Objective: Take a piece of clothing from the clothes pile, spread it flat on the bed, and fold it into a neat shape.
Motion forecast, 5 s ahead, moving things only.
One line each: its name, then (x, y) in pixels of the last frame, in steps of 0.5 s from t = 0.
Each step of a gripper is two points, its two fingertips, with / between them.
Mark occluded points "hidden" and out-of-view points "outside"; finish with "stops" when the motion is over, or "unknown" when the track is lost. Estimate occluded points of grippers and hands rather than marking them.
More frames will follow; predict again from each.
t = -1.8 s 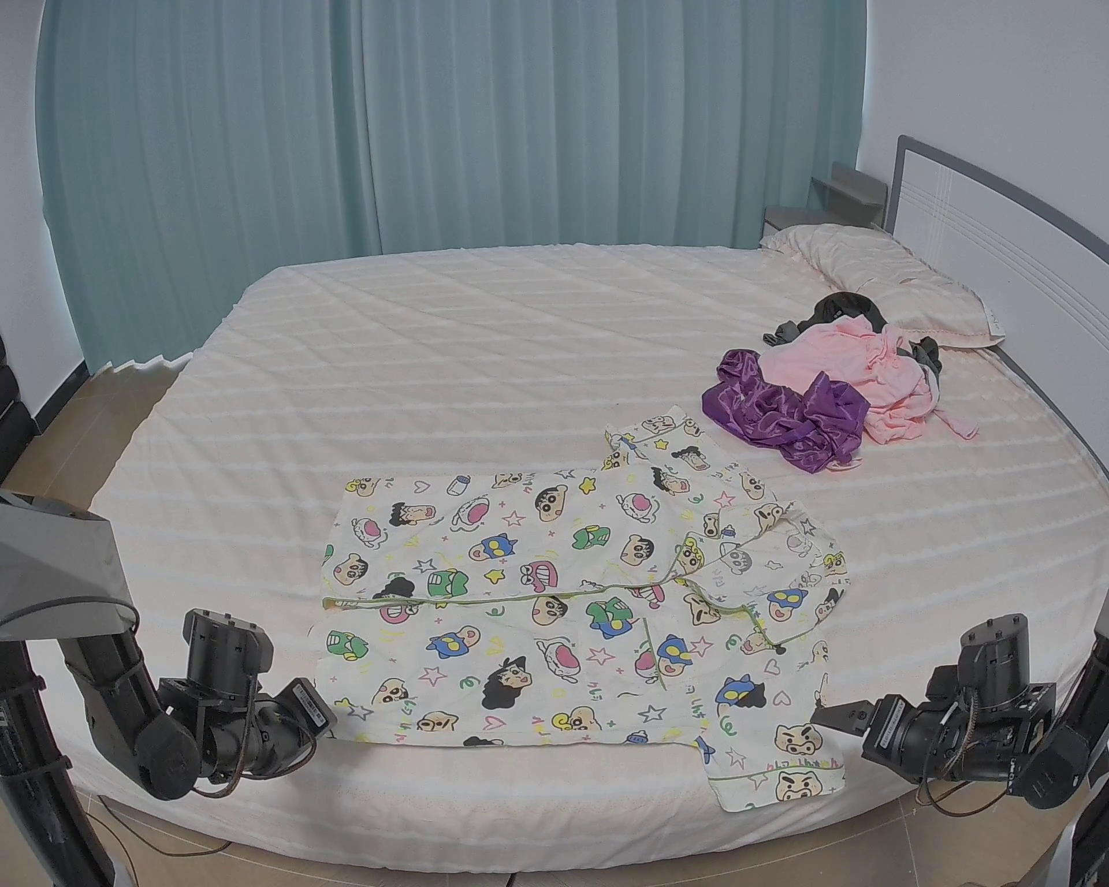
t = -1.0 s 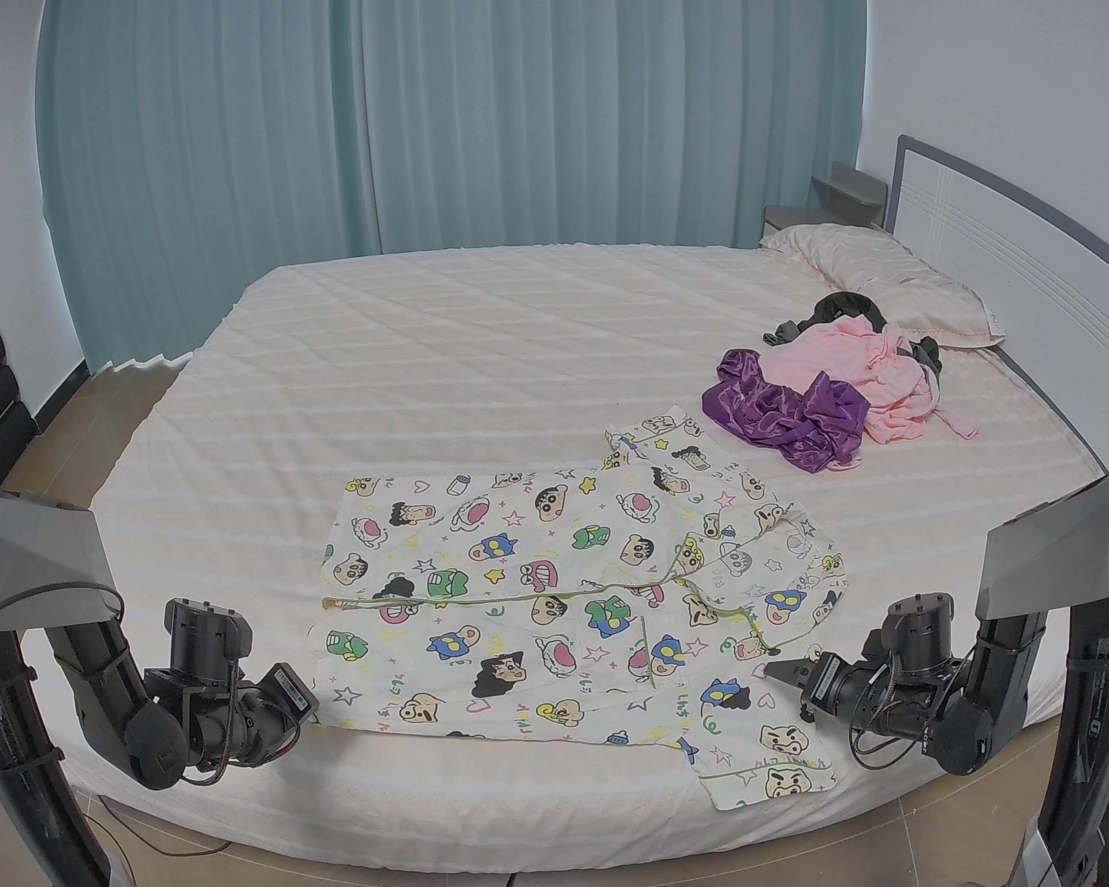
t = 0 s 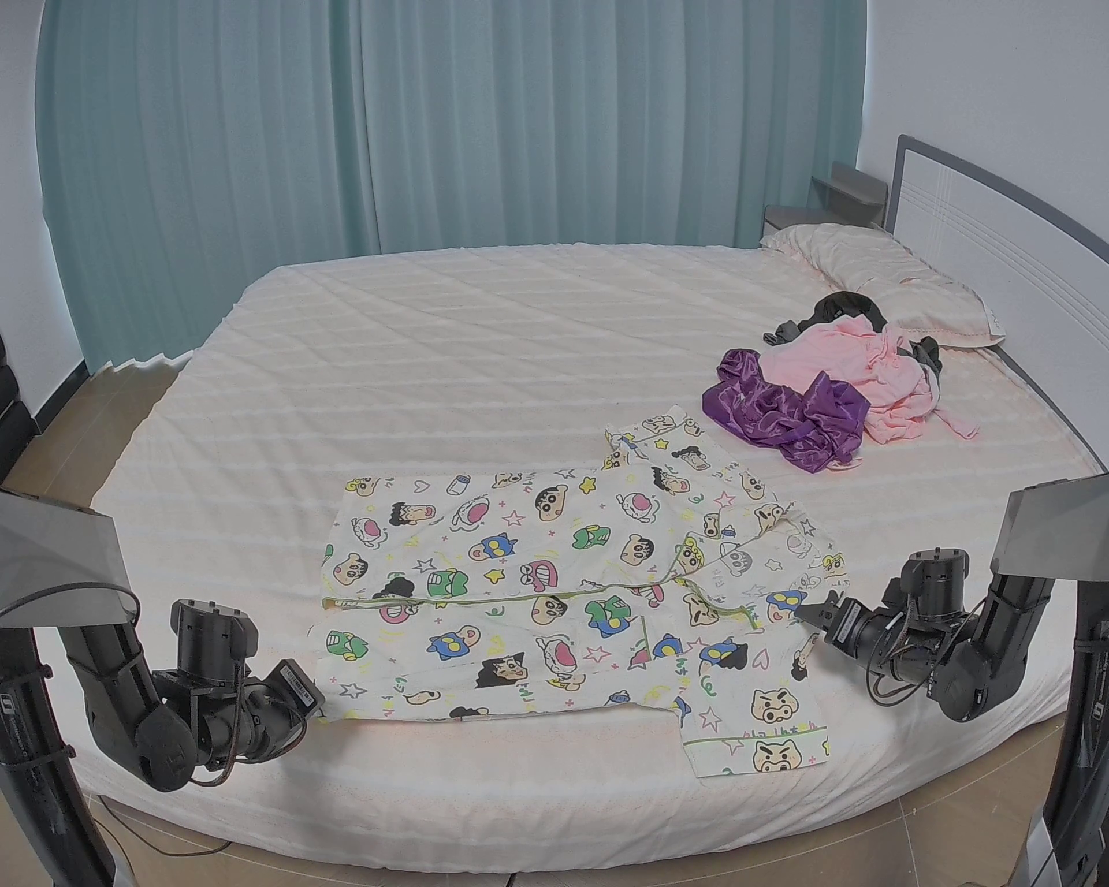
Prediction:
white cartoon-print pajama shirt: (600, 594) (600, 594) (600, 595) (600, 596) (601, 600) (603, 608) (604, 624) (598, 641) (594, 651) (593, 651) (596, 638)
robot's left gripper: (316, 702)/(318, 699) (317, 703)/(320, 701) (321, 704)/(323, 702) (321, 704)/(323, 701) (320, 703)/(322, 701) (315, 712)/(317, 710) (308, 751)/(311, 749) (308, 788)/(311, 787) (299, 806)/(303, 806) (300, 805)/(303, 804) (315, 729)/(318, 728)
robot's right gripper: (802, 609)/(839, 636) (817, 649)/(865, 680) (776, 714)/(827, 736) (776, 729)/(806, 740) (801, 743)/(804, 744) (830, 766)/(833, 766) (855, 794)/(858, 795) (863, 814)/(866, 814) (872, 841)/(874, 841) (870, 827)/(873, 827) (874, 749)/(877, 749)

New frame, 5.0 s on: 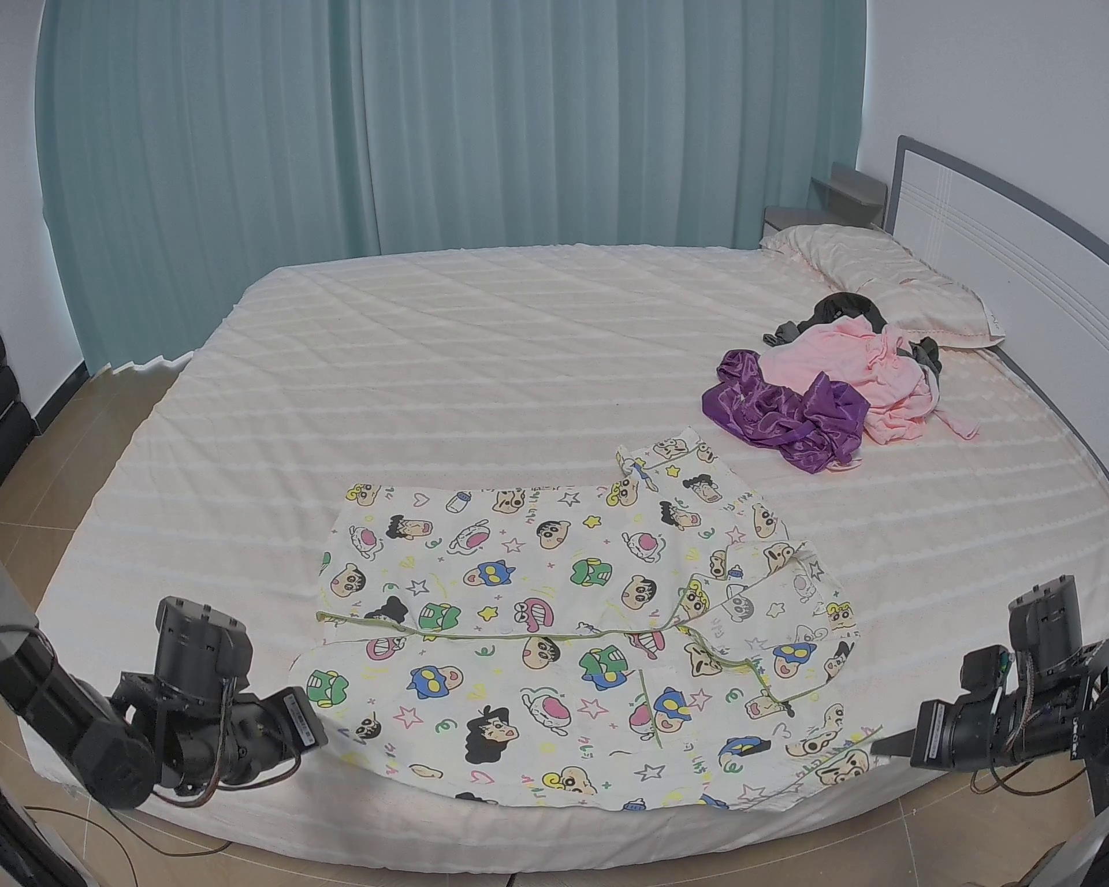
white cartoon-print pajama shirt: (596, 638) (589, 605) (591, 594) stops
robot's left gripper: (315, 729)/(318, 728) (323, 629)/(326, 627) (338, 600)/(340, 597) (351, 586)/(354, 583) (348, 602)/(369, 574) (317, 634)/(358, 567) (316, 650)/(355, 578) stops
robot's right gripper: (874, 749)/(877, 749) (871, 643)/(873, 644) (849, 582)/(851, 585) (829, 557)/(831, 559) (805, 554)/(824, 579) (779, 531)/(813, 600) (765, 557)/(802, 620) (767, 568)/(801, 622) (793, 596)/(795, 599) (789, 589)/(809, 615) (770, 570)/(812, 627)

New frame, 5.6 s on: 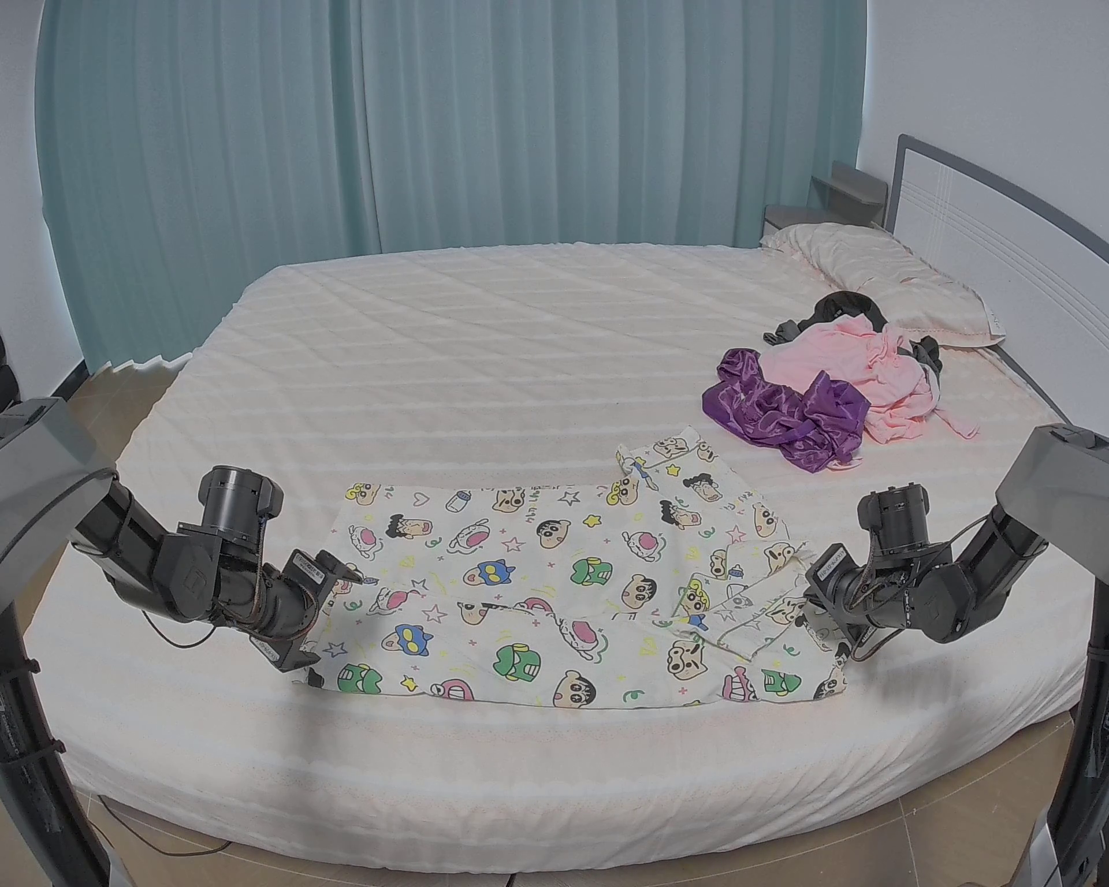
robot's left gripper: (319, 655)/(359, 584) (319, 657)/(359, 585) (318, 657)/(358, 585) (318, 657)/(358, 585) (318, 657)/(358, 585) (318, 656)/(358, 585) (317, 655)/(357, 583) (315, 652)/(355, 580) (314, 649)/(354, 577) (295, 645)/(343, 581) (283, 648)/(345, 618)
robot's right gripper: (808, 593)/(810, 596) (822, 576)/(824, 578) (826, 592)/(828, 595) (832, 579)/(834, 581) (828, 649)/(831, 650) (781, 664)/(855, 697) (685, 620)/(762, 658) (592, 625)/(670, 661) (599, 596)/(669, 634) (603, 580)/(674, 618) (723, 652)/(797, 675)

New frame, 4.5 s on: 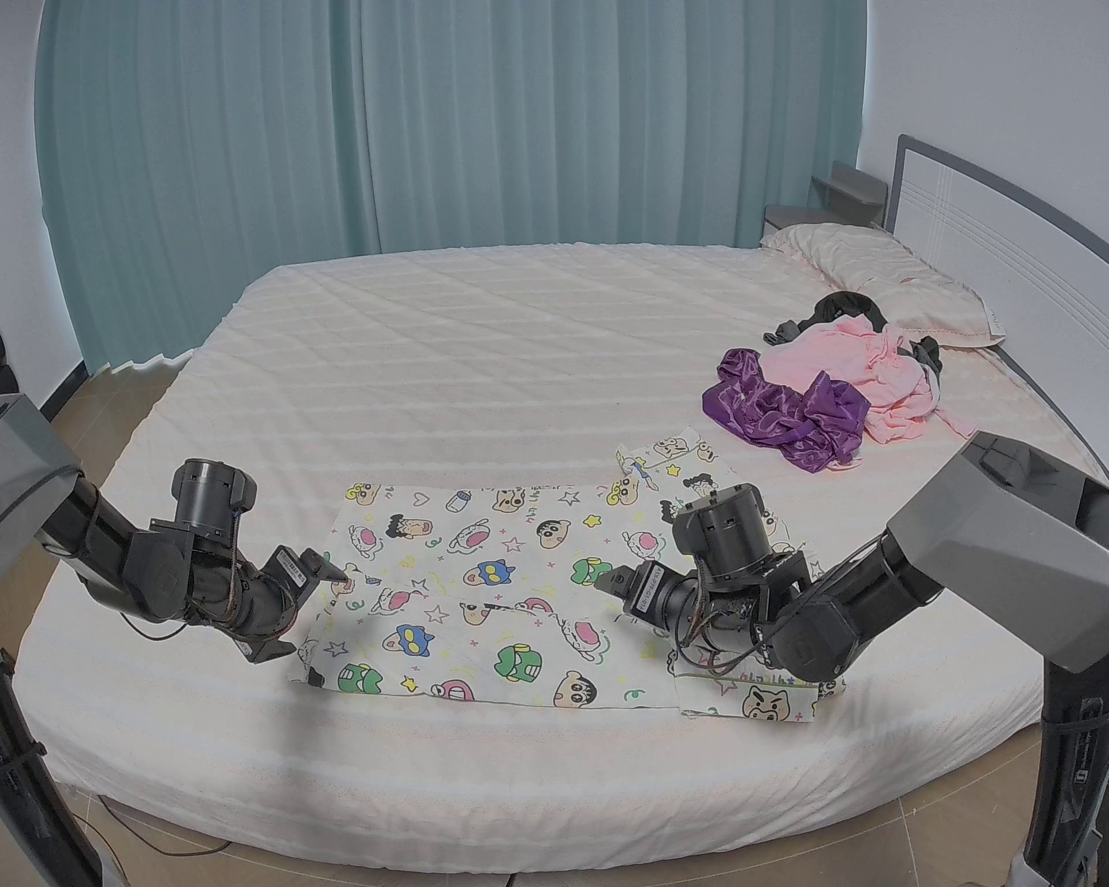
white cartoon-print pajama shirt: (591, 593) (591, 593) (591, 593) (590, 594) (587, 596) (587, 596) (587, 596) (587, 612) (587, 654) (588, 671) (589, 673)
robot's left gripper: (295, 645)/(343, 581) (283, 648)/(345, 618) (290, 642)/(350, 633) (313, 653)/(348, 649) (315, 678)/(319, 678) (301, 682)/(329, 680) (271, 657)/(330, 632) (265, 644)/(322, 612) stops
robot's right gripper: (603, 580)/(674, 618) (723, 652)/(797, 675) (771, 654)/(843, 677) (749, 649)/(823, 670) (731, 656)/(806, 673) (731, 658)/(806, 676) (795, 653)/(864, 676) (817, 661)/(883, 686) stops

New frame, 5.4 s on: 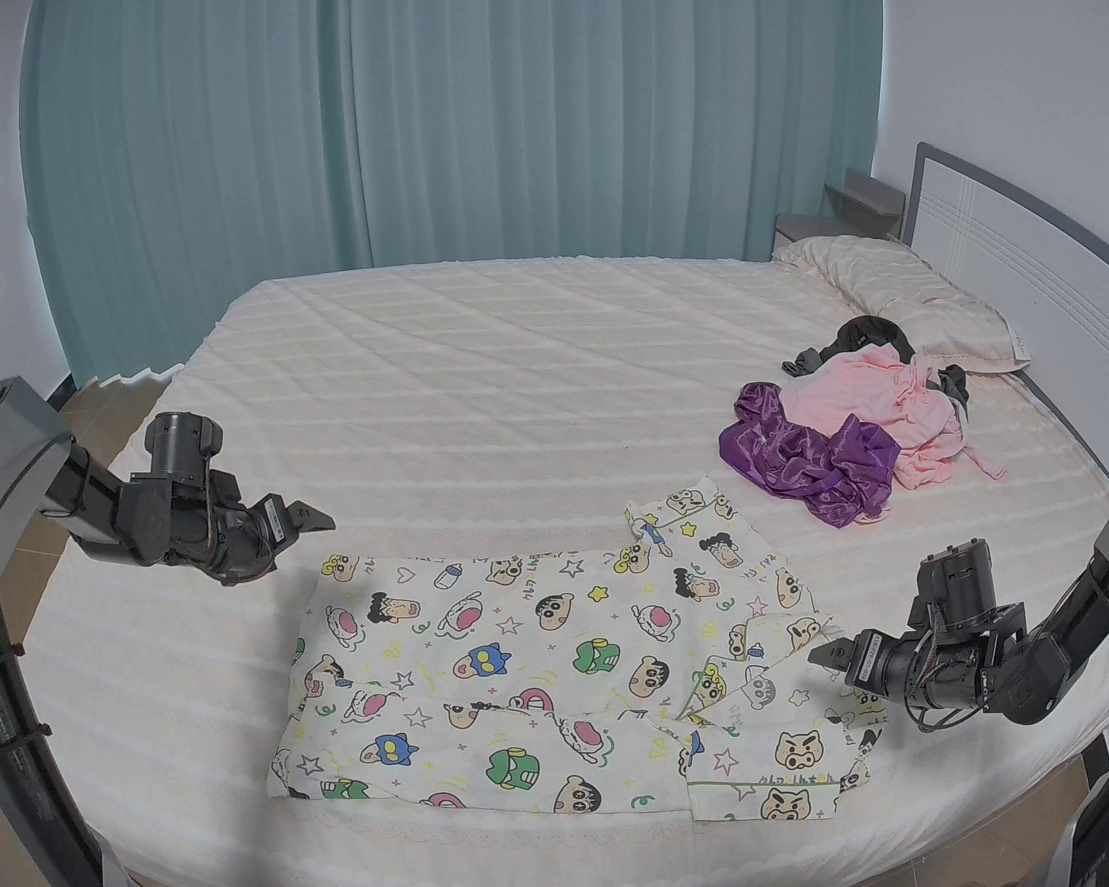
robot's left gripper: (276, 568)/(332, 530) (316, 557)/(372, 533) (343, 574)/(376, 562) (356, 559)/(359, 558) (353, 551)/(356, 550) (349, 553)/(352, 552) (348, 550)/(351, 549) (346, 546)/(349, 544) (346, 545)/(349, 544) (344, 546)/(347, 544) (343, 526)/(346, 525)
robot's right gripper: (814, 655)/(880, 681) (805, 646)/(871, 672) (792, 593)/(856, 624) (757, 504)/(818, 541) (723, 520)/(785, 541) (698, 534)/(760, 551) (733, 540)/(736, 540) (732, 524)/(758, 532) (698, 525)/(760, 540) (725, 532)/(728, 533) (737, 507)/(740, 508)

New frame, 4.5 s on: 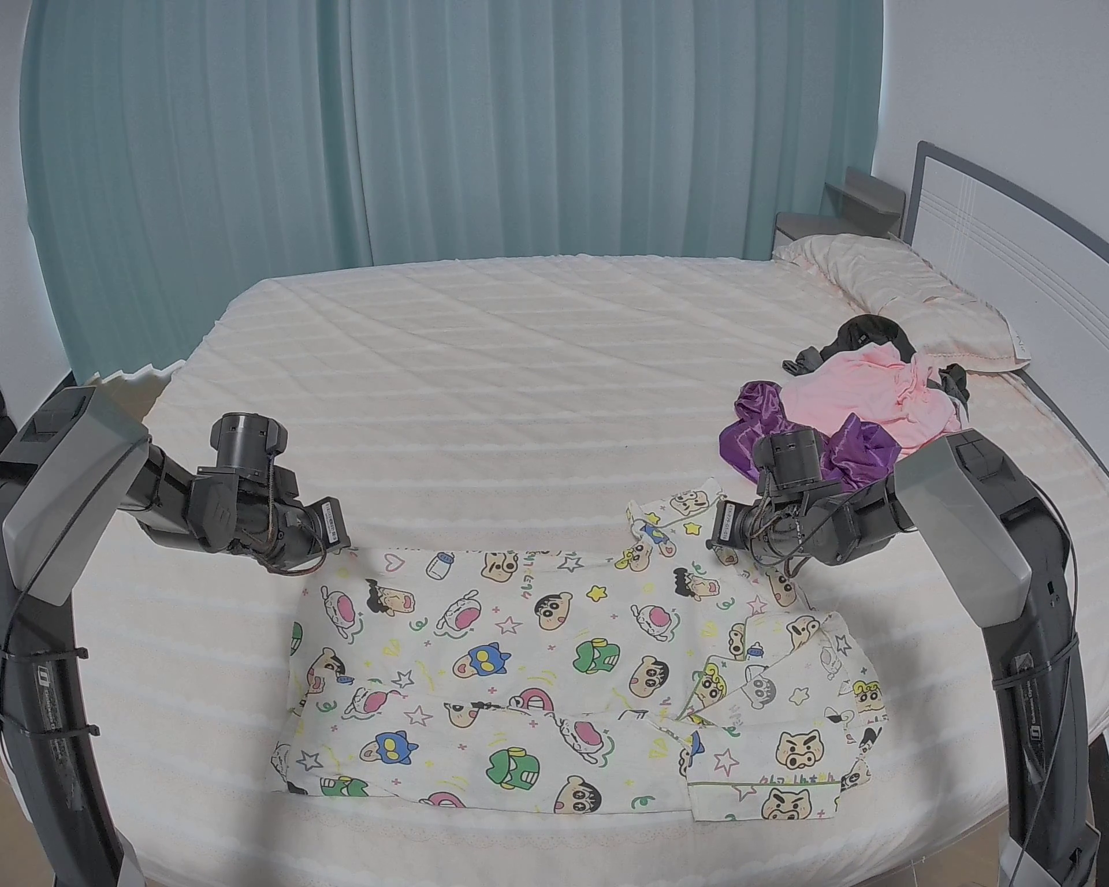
white cartoon-print pajama shirt: (589, 672) (587, 665) (587, 668) (586, 670) (584, 686) (585, 706) (586, 715) stops
robot's left gripper: (344, 546)/(347, 544) (343, 526)/(346, 525) (339, 515)/(342, 513) (338, 531)/(341, 530) (322, 554)/(325, 553) (314, 604)/(318, 604) (314, 648)/(318, 648) (289, 679)/(351, 669) (278, 672)/(329, 633) stops
robot's right gripper: (725, 532)/(728, 533) (737, 507)/(740, 508) (744, 502)/(747, 503) (752, 518)/(755, 519) (760, 558)/(763, 558) (771, 619)/(774, 619) (781, 687)/(784, 687) (765, 693)/(825, 704) (781, 653)/(836, 675) (761, 659)/(805, 687) (799, 688)/(802, 689)

